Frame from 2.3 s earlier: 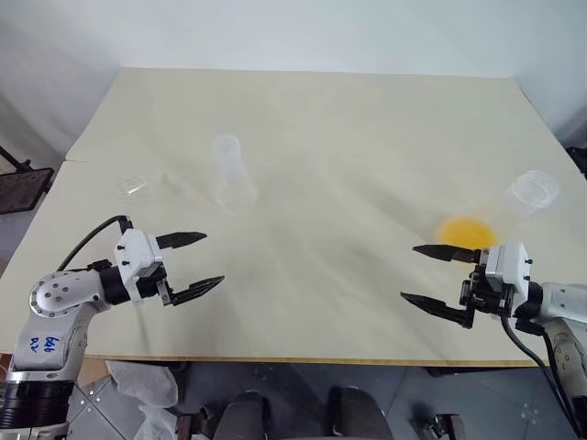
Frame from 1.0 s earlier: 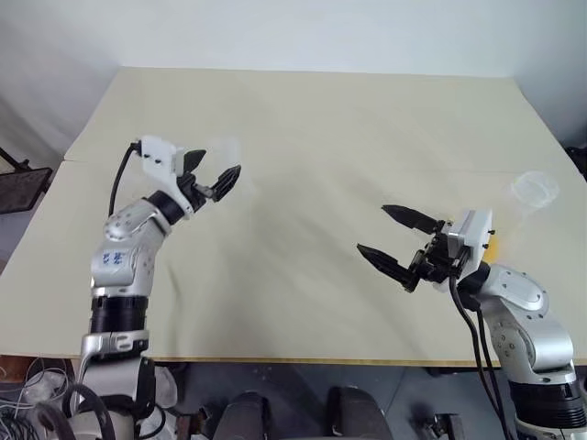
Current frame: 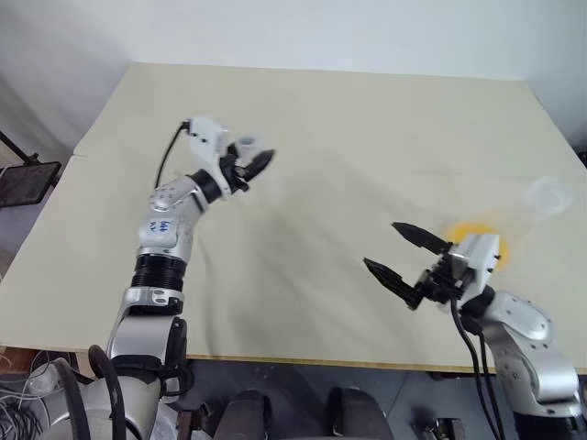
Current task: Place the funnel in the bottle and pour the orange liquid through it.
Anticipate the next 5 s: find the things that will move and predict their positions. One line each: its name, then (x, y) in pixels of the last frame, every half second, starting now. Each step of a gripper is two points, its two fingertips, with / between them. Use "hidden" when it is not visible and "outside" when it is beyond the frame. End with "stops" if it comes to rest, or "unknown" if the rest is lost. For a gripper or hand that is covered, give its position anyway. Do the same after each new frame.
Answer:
small translucent plastic bottle: (258, 174) (337, 202) (346, 210) (336, 208) stops
clear funnel: (149, 182) (150, 182) (147, 183) (137, 186) (135, 188) (147, 186) hidden hidden hidden hidden (301, 130)
large clear conical flask: (504, 225) (505, 225) (502, 224) (493, 220) (489, 219) (498, 223) (497, 223) (495, 221) stops
left gripper: (238, 142)/(275, 150) (336, 166)/(365, 194) (348, 172)/(374, 210) (308, 164)/(326, 203) (188, 196)/(216, 220) (104, 227)/(146, 235) (134, 200)/(177, 203) (145, 182)/(186, 183) (174, 170)/(197, 169) (241, 150)/(253, 153) (302, 141)/(304, 148)
right gripper: (392, 224)/(363, 258) (435, 242)/(399, 274) (441, 241)/(402, 273) (431, 232)/(394, 265) (393, 224)/(367, 264) (358, 222)/(342, 267) (357, 225)/(340, 268) (360, 225)/(341, 267) (377, 222)/(352, 261) (416, 217)/(381, 252) (449, 215)/(405, 245)

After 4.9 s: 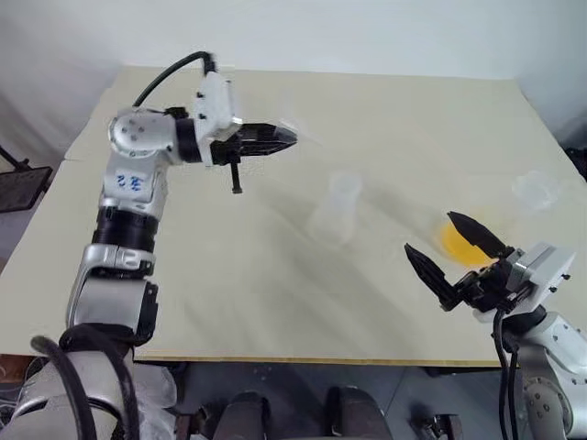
clear funnel: (292, 120) (329, 157) (344, 170) stops
large clear conical flask: (493, 220) (493, 220) (493, 220) (496, 222) (496, 223) (491, 220) (491, 220) (491, 220) (485, 207) (466, 188) (423, 163)
left gripper: (295, 134)/(297, 140) (321, 159)/(322, 167) (338, 150)/(331, 184) (305, 171)/(303, 217) (269, 204)/(278, 243) (278, 203)/(290, 245) (279, 200)/(293, 242) (279, 198)/(293, 241) (278, 197)/(293, 239) (277, 195)/(293, 237) (280, 188)/(298, 229)
right gripper: (448, 213)/(405, 244) (445, 224)/(399, 251) (440, 225)/(394, 252) (501, 240)/(448, 261) (559, 245)/(502, 258) (553, 214)/(501, 221) (542, 196)/(494, 194) (536, 195)/(493, 189) (528, 180)/(488, 174) (501, 151)/(460, 154) (435, 116)/(397, 148)

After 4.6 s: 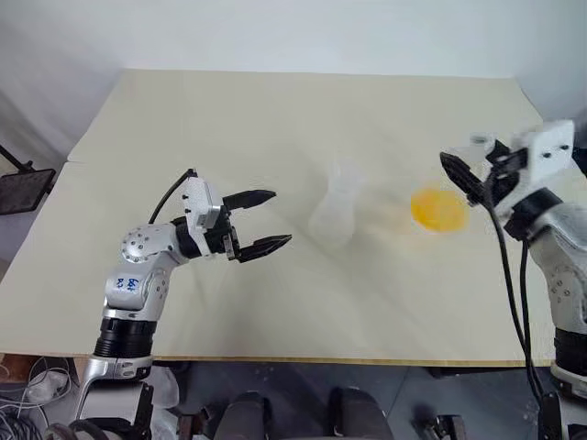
large clear conical flask: (455, 185) (415, 158) (416, 141) (417, 126) (421, 116) (424, 107) (427, 101) (428, 97) (425, 95) (421, 94) (419, 93)
left gripper: (276, 193)/(293, 236) (281, 187)/(300, 227) (286, 188)/(306, 227) (291, 188)/(310, 227) (293, 189)/(313, 228) (296, 189)/(316, 228) (296, 191)/(317, 228) (296, 190)/(318, 227) (295, 189)/(318, 225) (293, 187)/(317, 223) (292, 185)/(315, 222)
right gripper: (483, 138)/(440, 152) (423, 111)/(386, 147) (392, 142)/(378, 135) (367, 167)/(371, 126) (370, 163)/(371, 123) (373, 159)/(371, 121) (375, 156)/(372, 119) (376, 153)/(372, 115) (373, 153)/(368, 115) (371, 152)/(365, 114) (369, 152)/(362, 115)

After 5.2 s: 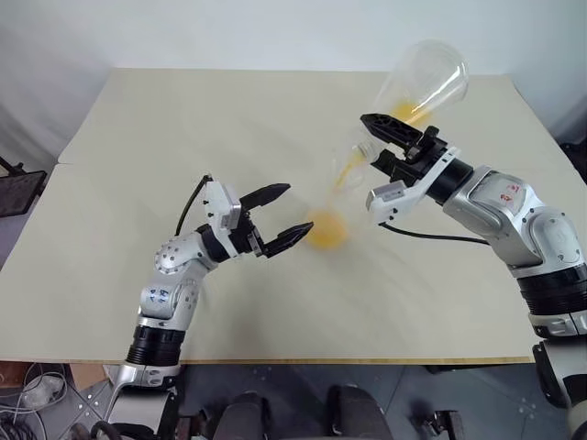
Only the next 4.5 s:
large clear conical flask: (416, 93) (417, 93) (416, 93) (417, 91) (409, 92) (410, 92) (419, 107) (440, 148) (476, 208) (473, 214)
right gripper: (367, 154)/(360, 117) (367, 154)/(360, 116) (368, 156)/(360, 120) (368, 154)/(360, 118) (363, 157)/(352, 122) (364, 157)/(353, 122) (396, 139)/(376, 120) (473, 99)/(429, 126) (517, 178)/(479, 175) (516, 174)/(471, 179)

